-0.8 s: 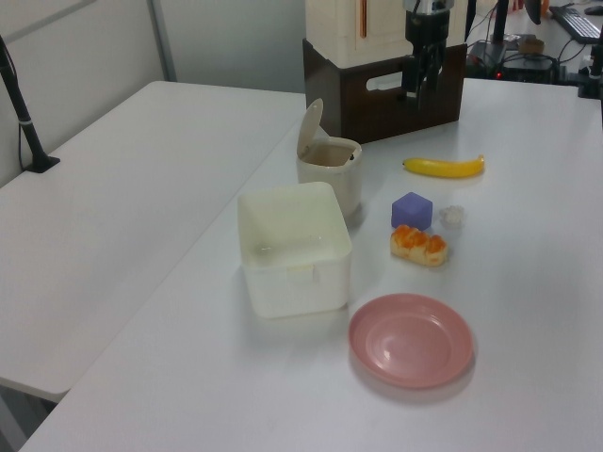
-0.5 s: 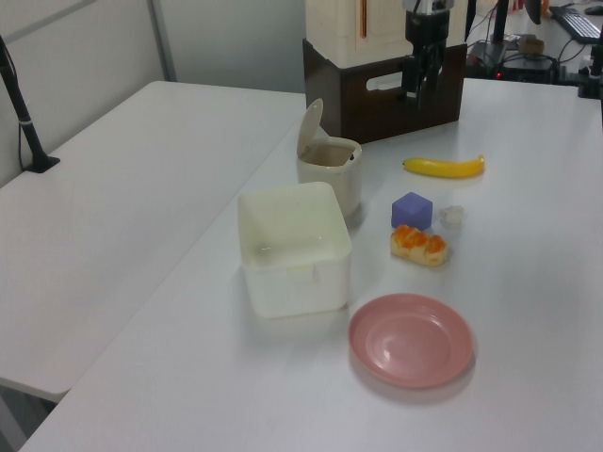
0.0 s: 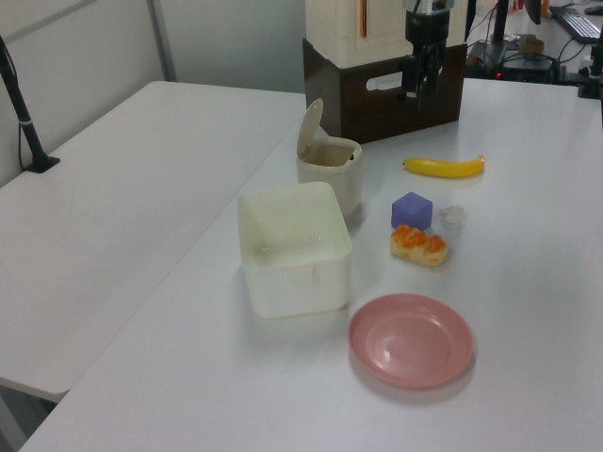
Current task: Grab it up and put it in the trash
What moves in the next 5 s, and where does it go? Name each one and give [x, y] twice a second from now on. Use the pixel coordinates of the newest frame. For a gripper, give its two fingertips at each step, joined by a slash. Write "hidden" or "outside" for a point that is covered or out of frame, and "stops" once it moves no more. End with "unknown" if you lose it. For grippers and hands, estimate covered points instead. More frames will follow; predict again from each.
crumpled white paper ball: [452, 216] [452, 216] [452, 216] [452, 216] [452, 216] [452, 216] [452, 216] [452, 216] [452, 216] [451, 213] [431, 176]
gripper: [431, 89]/[414, 107] [432, 87]/[415, 105] [435, 83]/[417, 101] [434, 85]/[416, 102] [438, 103]/[422, 121] [443, 165]/[428, 188] [447, 203]/[431, 228] [448, 172]/[440, 194] [457, 193]/[452, 218] [457, 206]/[454, 223] [440, 188]/[439, 193]

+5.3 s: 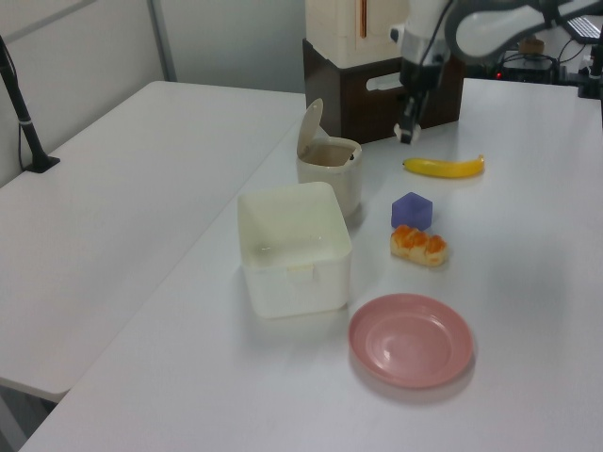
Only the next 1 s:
crumpled white paper ball: [407, 133] [357, 118] hidden
gripper: [408, 137]/[405, 142] [353, 123]/[348, 126] [350, 110]/[324, 122]

